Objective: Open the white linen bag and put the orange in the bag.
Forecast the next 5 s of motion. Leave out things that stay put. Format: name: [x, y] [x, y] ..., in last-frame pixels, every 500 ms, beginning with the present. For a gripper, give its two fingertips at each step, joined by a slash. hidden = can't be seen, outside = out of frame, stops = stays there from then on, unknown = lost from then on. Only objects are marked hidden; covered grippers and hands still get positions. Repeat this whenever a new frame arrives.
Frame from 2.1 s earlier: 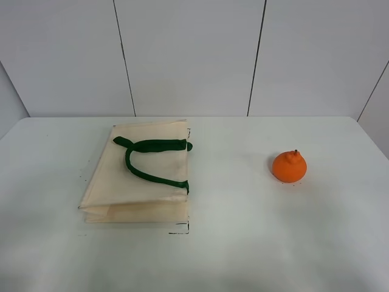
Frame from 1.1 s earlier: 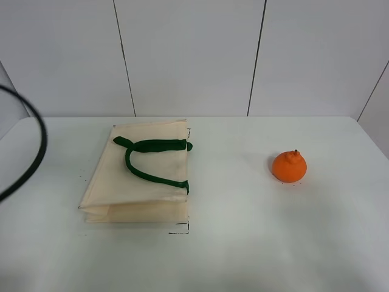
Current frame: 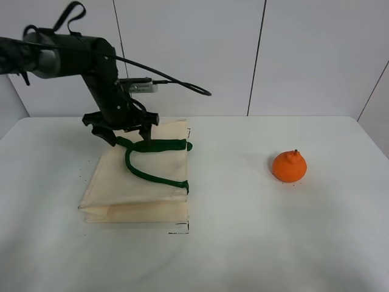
white linen bag with green handles: [141, 172] [141, 172] [141, 172] [139, 171] [143, 163] [156, 146] stops
orange: [289, 167] [289, 167] [289, 167] [289, 167] [289, 167] [289, 167] [289, 167] [287, 168] [287, 156] [259, 106] [210, 97]
left gripper: [113, 146]/[148, 143] [119, 165]/[151, 165] [122, 170]/[143, 171] [124, 145]/[129, 146] [124, 65]/[129, 66] [121, 29]/[127, 29] stops
right gripper: outside outside outside outside outside [320, 158]/[356, 158] [279, 150]/[314, 145] [279, 165]/[310, 161] [283, 160]/[301, 155] [259, 108]/[270, 103] [209, 100]/[223, 95]

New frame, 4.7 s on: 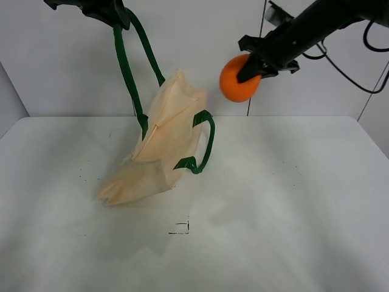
white linen bag with green handles: [159, 145] [159, 145] [159, 145] [160, 147] [162, 149] [162, 149] [162, 149] [162, 149] [162, 149] [163, 153] [164, 162]
orange: [239, 78] [193, 108] [171, 128] [160, 146] [154, 156] [154, 156] [154, 156] [154, 156] [154, 156] [154, 158] hidden
left gripper: [123, 29]/[128, 30] [123, 29]/[128, 30] [123, 29]/[128, 30] [124, 29]/[129, 30] [124, 29]/[129, 30] [123, 29]/[128, 30] [123, 29]/[128, 30] [123, 29]/[128, 30] [123, 29]/[128, 30] [123, 39]/[129, 40] [137, 111]/[143, 110]
right gripper: [239, 82]/[253, 77] [193, 111]/[205, 105] [165, 130]/[181, 125] [188, 125]/[214, 118] [222, 118]/[255, 111] [263, 113]/[297, 108] [304, 136]/[343, 132] [349, 203]/[380, 200] outside outside outside

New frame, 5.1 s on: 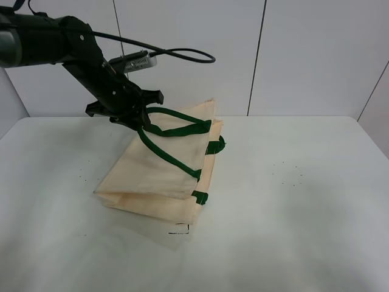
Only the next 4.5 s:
left gripper: [141, 130]/[147, 128] [95, 140]/[129, 142] [39, 151]/[77, 150] outside outside outside outside outside outside outside

